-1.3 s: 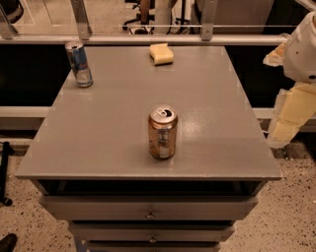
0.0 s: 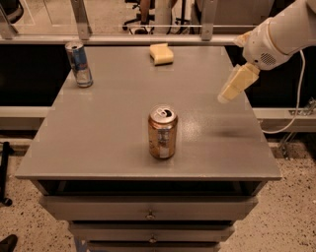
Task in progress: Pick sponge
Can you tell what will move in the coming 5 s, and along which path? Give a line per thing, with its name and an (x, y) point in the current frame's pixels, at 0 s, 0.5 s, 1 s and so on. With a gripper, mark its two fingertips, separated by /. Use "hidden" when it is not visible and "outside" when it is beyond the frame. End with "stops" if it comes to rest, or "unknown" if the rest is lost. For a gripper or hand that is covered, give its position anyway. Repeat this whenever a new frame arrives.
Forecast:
yellow sponge: (161, 54) (161, 54) (161, 54) (161, 54) (161, 54) (161, 54) (161, 54) (162, 52) (160, 51) (160, 47) (164, 41)
robot gripper: (221, 100)/(235, 41) (209, 90)/(228, 37) (196, 80)/(222, 32) (182, 70)/(212, 31) (165, 64)/(195, 37) (151, 62)/(181, 40) (146, 64)/(174, 42) (151, 62)/(169, 46) (155, 59)/(165, 49) (158, 56)/(168, 45) (164, 52)/(174, 38)

